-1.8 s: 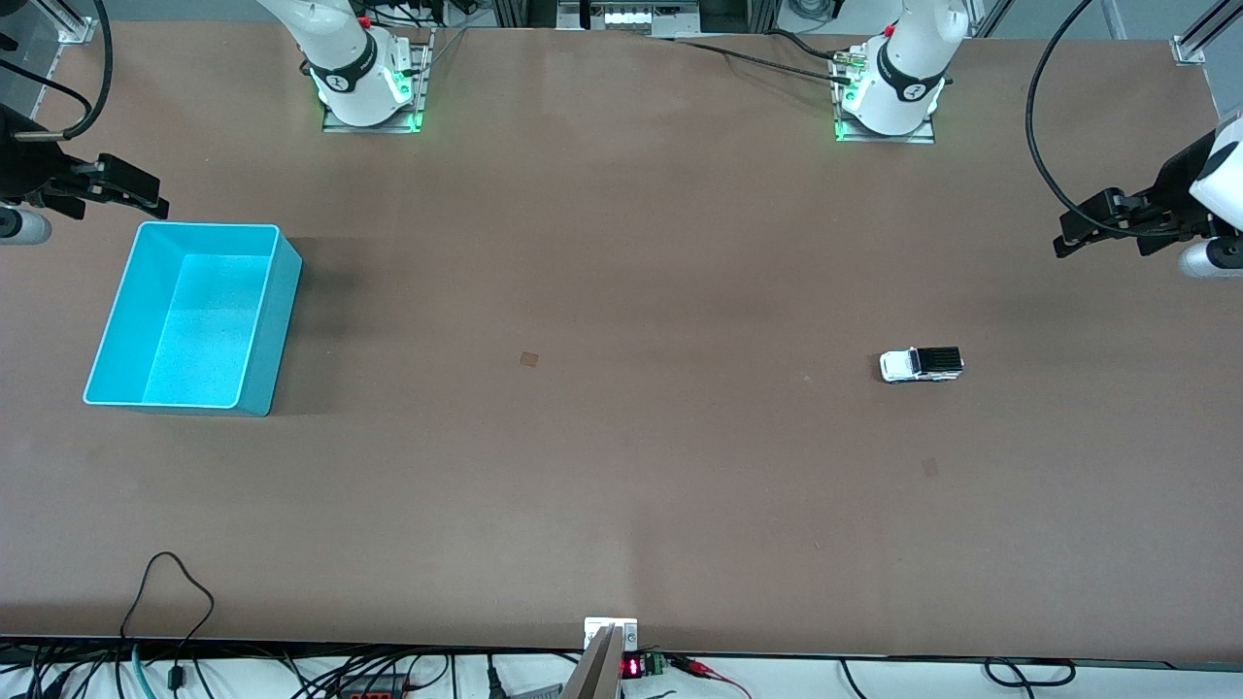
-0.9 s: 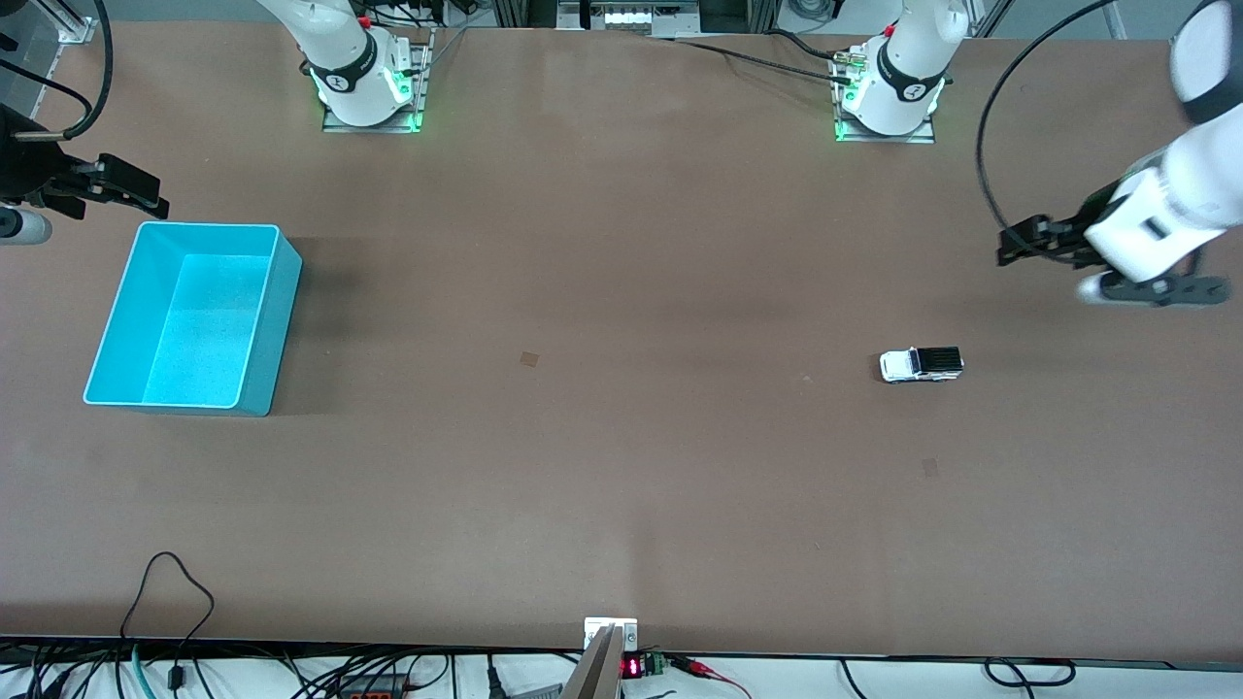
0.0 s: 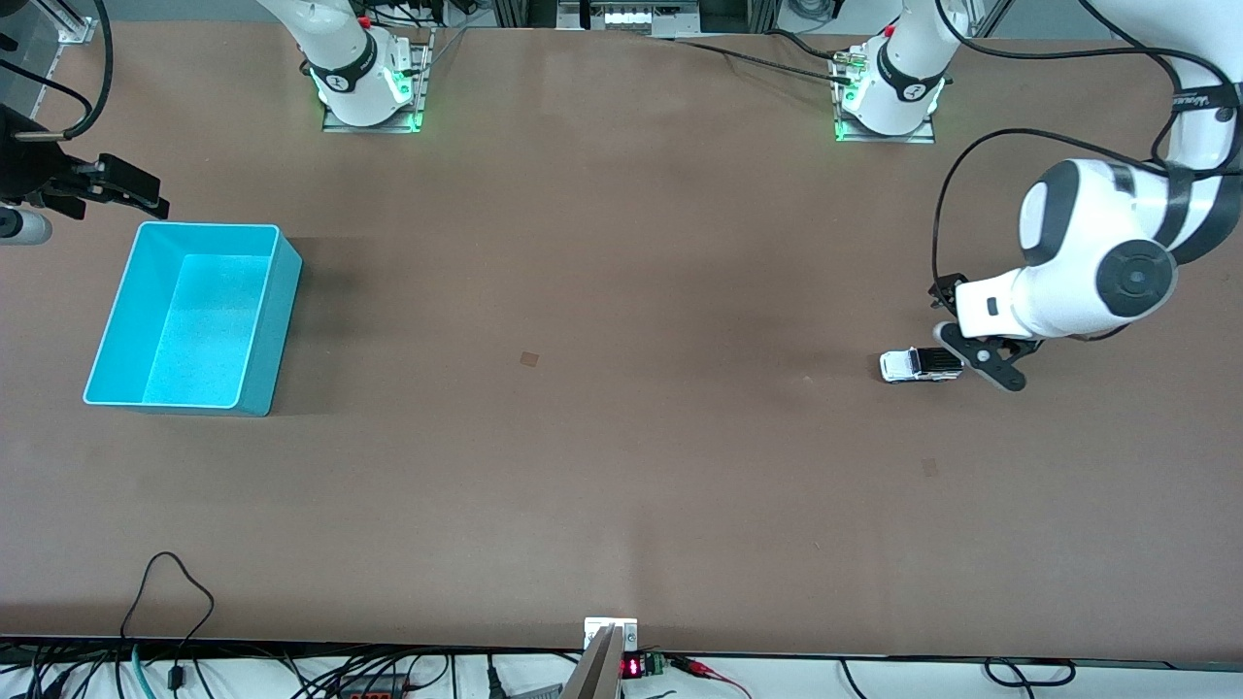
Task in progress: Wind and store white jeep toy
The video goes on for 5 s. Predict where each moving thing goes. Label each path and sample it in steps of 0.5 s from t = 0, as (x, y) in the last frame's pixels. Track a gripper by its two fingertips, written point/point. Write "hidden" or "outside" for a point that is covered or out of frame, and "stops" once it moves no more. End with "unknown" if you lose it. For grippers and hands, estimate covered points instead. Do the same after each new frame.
robot's left gripper: (938, 303)/(985, 337) (946, 321)/(977, 367) (929, 326)/(942, 377) (932, 330)/(939, 380) (936, 335)/(943, 385) (933, 335)/(940, 384) (927, 328)/(933, 375) (925, 344)/(927, 370) (933, 339)/(936, 365) stops

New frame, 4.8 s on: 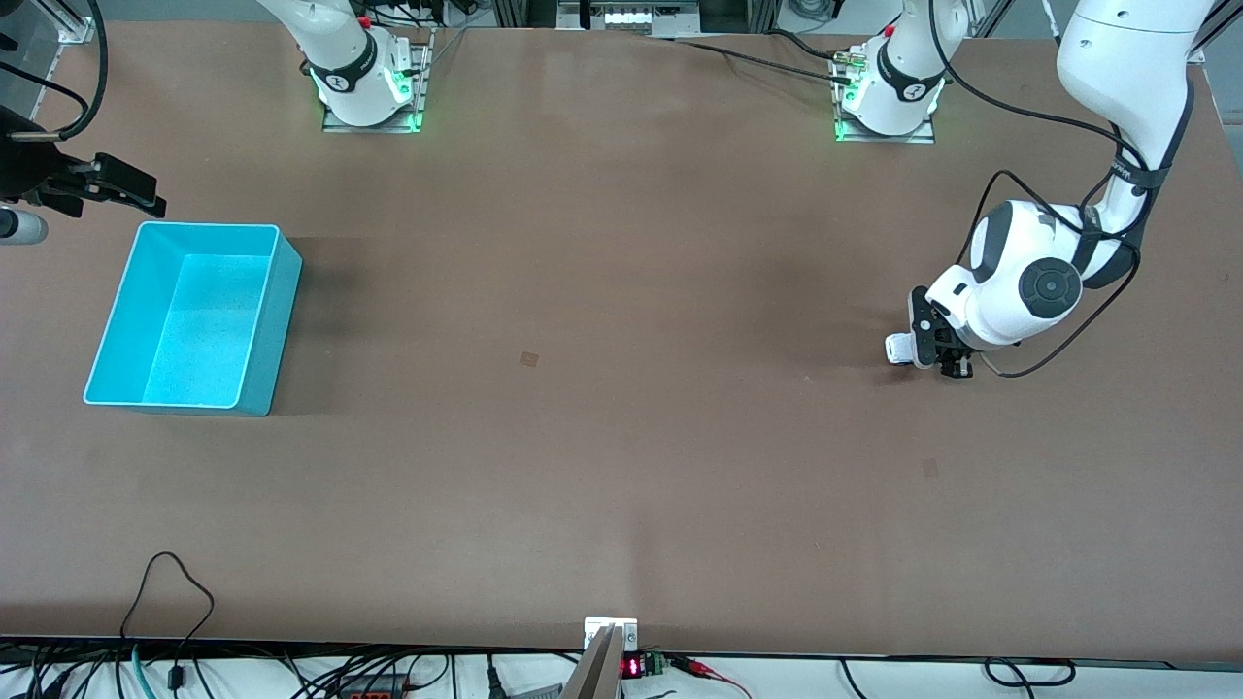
white jeep toy: (926, 348) (938, 348) (950, 348) (974, 348) (1007, 349) (1020, 349) (979, 349) (939, 348) (868, 348) (772, 348) (675, 349)
robot's left gripper: (933, 333)/(936, 359) (932, 333)/(935, 360) (955, 333)/(958, 359) (980, 334)/(982, 360) (1015, 336)/(1017, 362) (1034, 336)/(1037, 362) (1033, 330)/(1038, 373) (1048, 336)/(1056, 385) (1045, 344)/(1053, 394) (1033, 367)/(1050, 421) (1006, 373)/(1034, 429)

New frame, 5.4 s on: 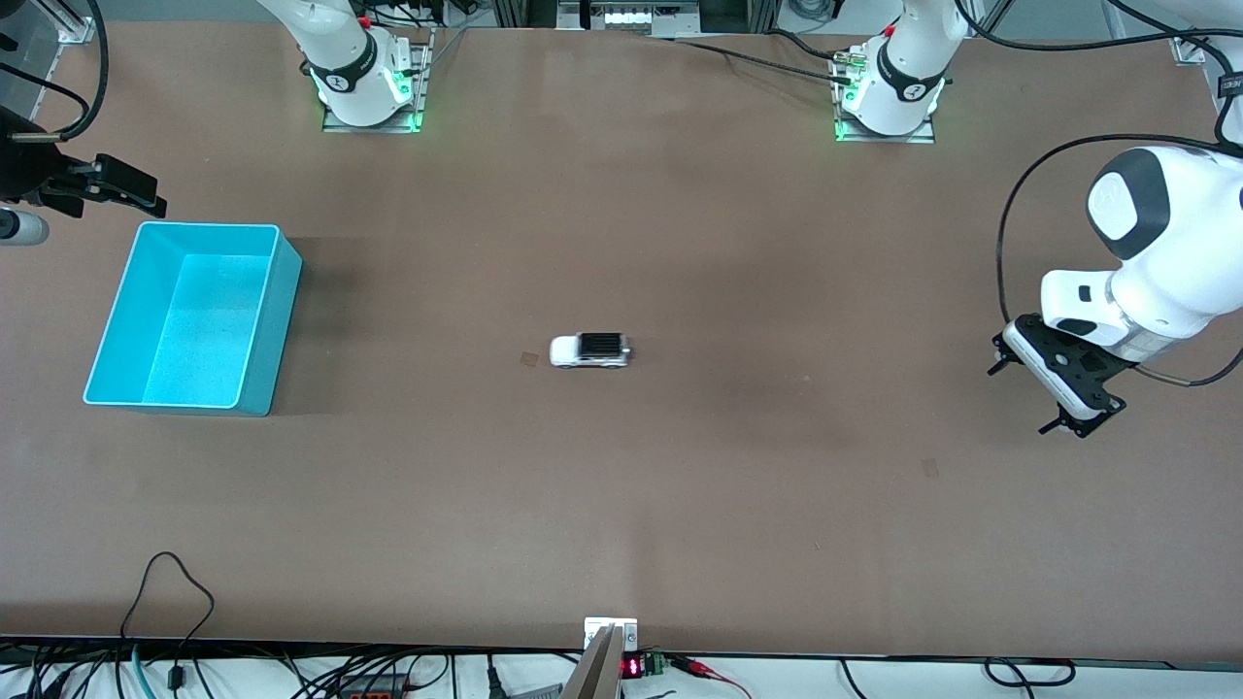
white jeep toy: (590, 349) (509, 351) (490, 351) (471, 351) stops
robot's left gripper: (994, 374)/(1041, 426) (967, 375)/(1031, 412) (995, 360)/(1065, 375) (1058, 326)/(1131, 329) (1064, 311)/(1139, 310) (1051, 316)/(1123, 314) (1060, 312)/(1133, 310) stops
robot's right gripper: (84, 210)/(160, 211) (85, 212)/(160, 212) (93, 218)/(168, 218) (141, 247)/(209, 246) (187, 259)/(253, 247) (277, 284)/(331, 247) (350, 306)/(384, 257) (387, 325)/(405, 274) (431, 342)/(443, 293) (459, 363)/(463, 315) (463, 373)/(468, 325)

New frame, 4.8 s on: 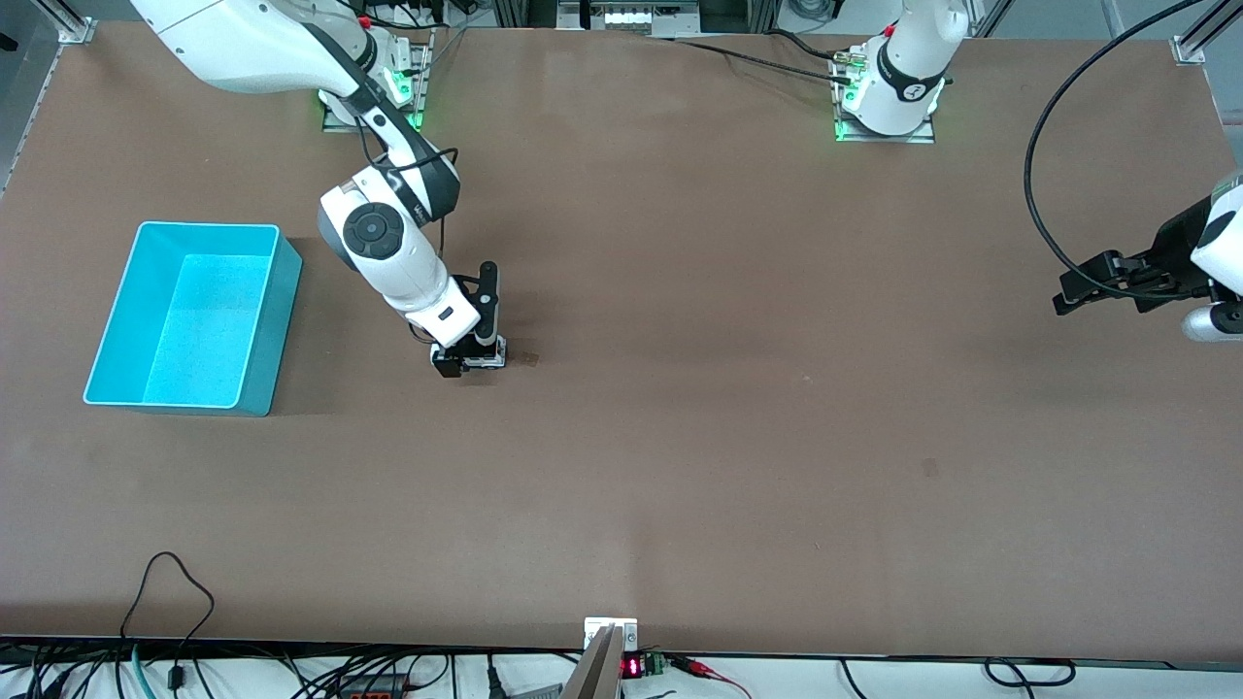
white jeep toy: (468, 351) (468, 351) (469, 352) (446, 358) (378, 357) (283, 340) (219, 320) (182, 308) (187, 309) (208, 325) (212, 328)
robot's right gripper: (462, 369)/(466, 322) (468, 375)/(471, 329) (470, 371)/(474, 343) (468, 371)/(475, 346) (368, 367)/(387, 343) (252, 355)/(284, 339) (202, 331)/(237, 326) (158, 306)/(192, 307) (176, 314)/(207, 315) (200, 329)/(229, 330) (200, 334)/(228, 335)

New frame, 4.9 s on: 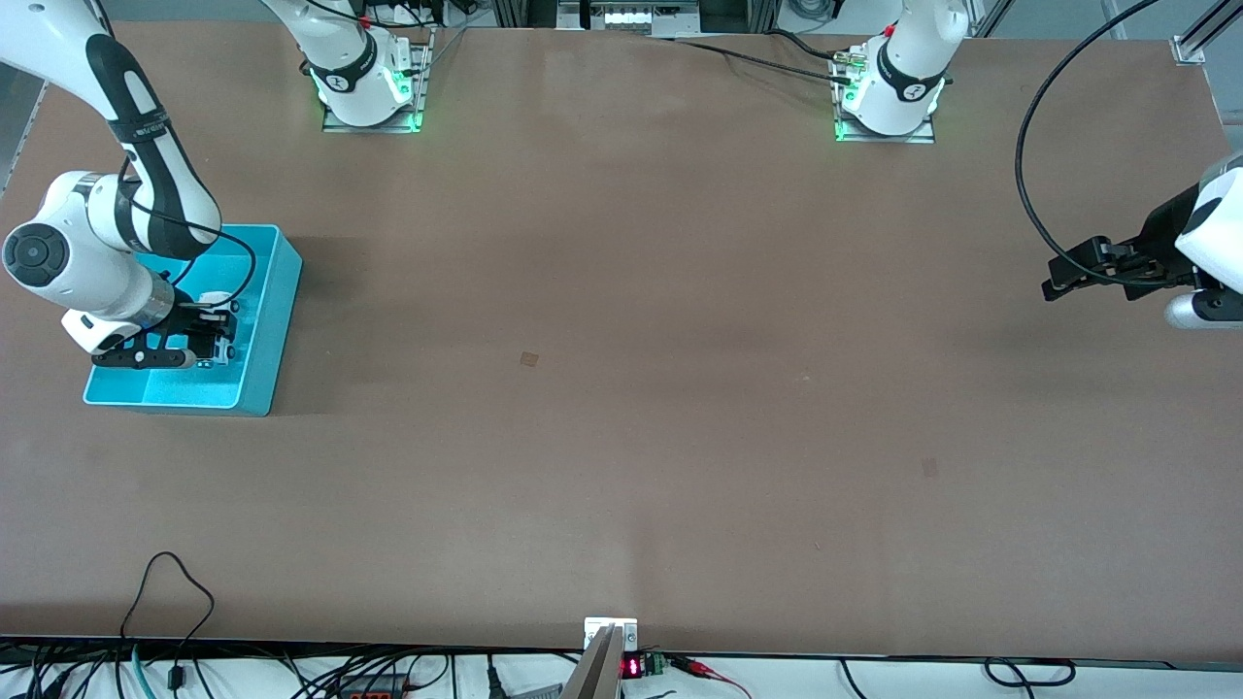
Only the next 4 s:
robot's right gripper: (200, 334)/(229, 334) (204, 335)/(231, 336) (208, 336)/(236, 337) (191, 336)/(241, 336) (156, 339)/(212, 338) (132, 320)/(192, 321) (60, 278)/(133, 278) (34, 241)/(113, 243) (66, 227)/(144, 227)

